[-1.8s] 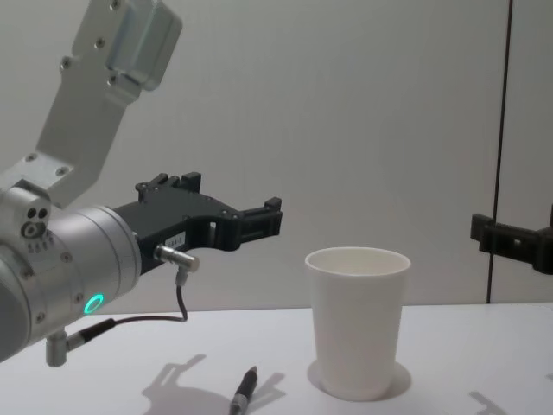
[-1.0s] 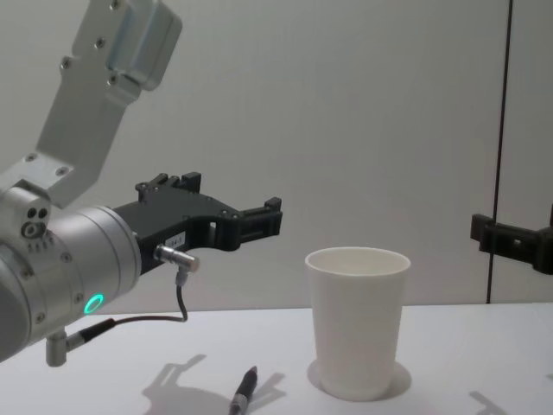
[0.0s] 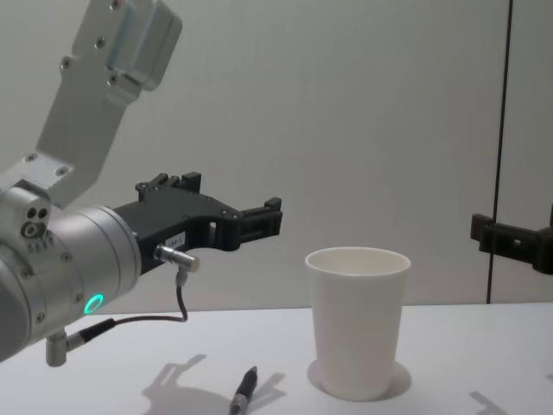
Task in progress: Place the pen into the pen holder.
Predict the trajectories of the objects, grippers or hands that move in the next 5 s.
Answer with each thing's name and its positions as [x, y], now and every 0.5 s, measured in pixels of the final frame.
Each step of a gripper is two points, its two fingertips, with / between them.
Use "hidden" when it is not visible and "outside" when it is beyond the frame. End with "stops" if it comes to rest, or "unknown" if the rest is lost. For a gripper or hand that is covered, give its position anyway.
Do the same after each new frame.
right gripper: [479, 222]/[551, 207] [483, 227]/[551, 212] [487, 232]/[551, 217] [509, 238]/[551, 224] [545, 246]/[551, 236] [543, 270]/[551, 260] [541, 302]/[551, 292] [541, 335]/[551, 326] [541, 351]/[551, 342] [549, 355]/[551, 346] outside

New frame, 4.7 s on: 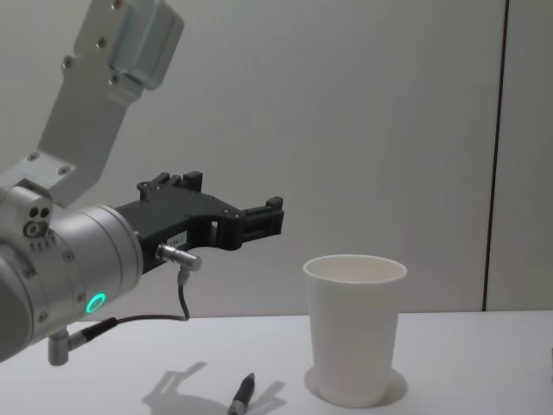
black marker with red ends: hidden hidden hidden hidden hidden hidden hidden hidden [551, 216] [540, 163] [463, 154]
right gripper: [551, 356]/[551, 348] outside outside outside outside outside outside [539, 265]/[551, 262] [527, 165]/[545, 162] [512, 106]/[530, 103] [436, 97]/[455, 94]

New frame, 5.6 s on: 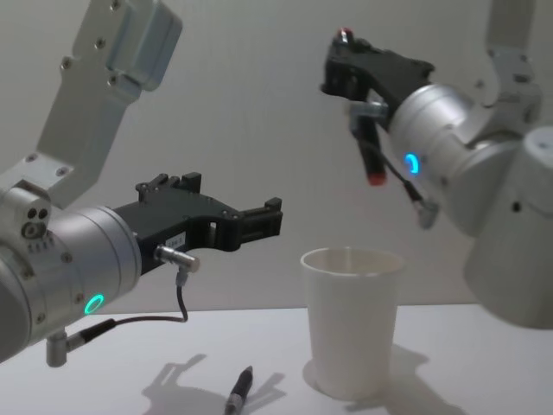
black marker with red ends: [361, 107] [357, 119] [353, 131] [352, 152] [352, 176] [352, 199] [352, 220] [345, 231] [348, 246] [359, 280] [351, 288]
right gripper: [338, 44]/[358, 41] [334, 56]/[354, 53] [329, 68]/[351, 65] [327, 90]/[349, 87] [326, 115]/[348, 112] [325, 139]/[347, 137] [328, 160]/[349, 158] [321, 171]/[343, 169] [325, 186]/[347, 183] [327, 198]/[359, 194] [314, 201]/[378, 194]

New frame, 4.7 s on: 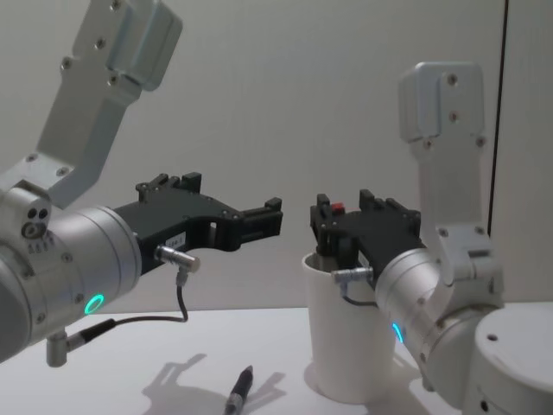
left gripper: [194, 178]/[274, 204] [194, 178]/[274, 204] [194, 178]/[274, 204] [194, 178]/[274, 204] [194, 178]/[274, 204] [194, 178]/[274, 204] [189, 192]/[271, 217] [182, 216]/[267, 240] [174, 239]/[262, 262] [174, 287]/[265, 310] [176, 332]/[271, 355]
right gripper: [322, 200]/[365, 195] [308, 201]/[386, 194] [344, 132]/[428, 131] [380, 62]/[469, 68] [403, 47]/[493, 56] [451, 86]/[531, 94] [491, 111]/[551, 117] [512, 118]/[551, 124] [533, 126]/[551, 131] [538, 127]/[551, 132] [538, 127]/[551, 132]

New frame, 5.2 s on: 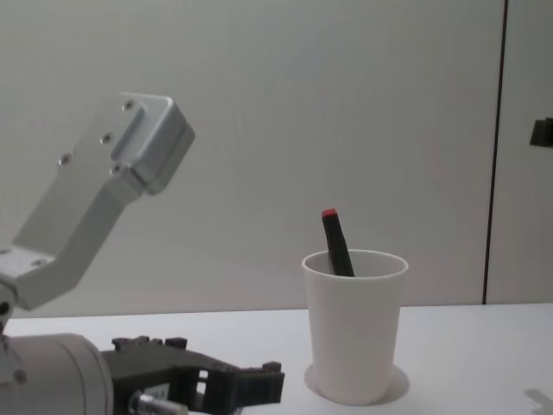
left gripper: [177, 343]/[273, 368] [173, 369]/[269, 399] [162, 391]/[260, 413] [164, 398]/[262, 413] [165, 405]/[263, 413] [171, 410]/[260, 413] [181, 413]/[254, 413] [187, 413]/[247, 413] [189, 413]/[241, 413] [193, 413]/[236, 413] [197, 413]/[231, 413]

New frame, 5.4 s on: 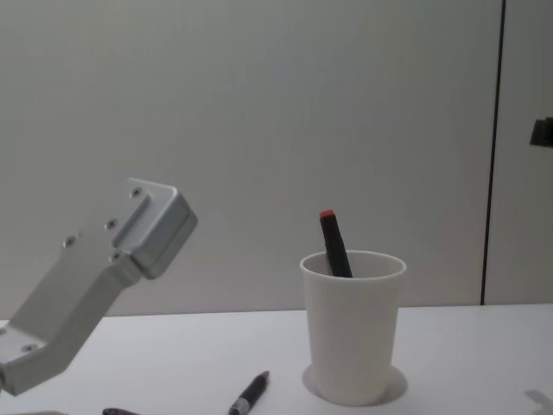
black and silver ballpoint pen: [237, 411] [241, 412] [238, 390] [208, 279] [177, 168] [163, 85] [216, 119] [269, 153] [311, 174] [313, 144] [315, 113]
left gripper: [200, 413]/[226, 413] [203, 413]/[224, 413] [200, 393]/[217, 393] [173, 285]/[193, 286] [145, 176]/[168, 179] [134, 96]/[159, 99] [185, 129]/[210, 134] [236, 163]/[261, 169] [277, 183]/[302, 190] [277, 153]/[303, 161] [277, 123]/[304, 131]
right gripper: [538, 127]/[551, 132] [538, 127]/[551, 132] [538, 127]/[551, 132] [538, 127]/[551, 132] [538, 127]/[551, 132] [529, 122]/[547, 130] [484, 94]/[517, 122] [438, 66]/[486, 113] [400, 43]/[460, 105] [389, 35]/[446, 102] [378, 27]/[432, 99]

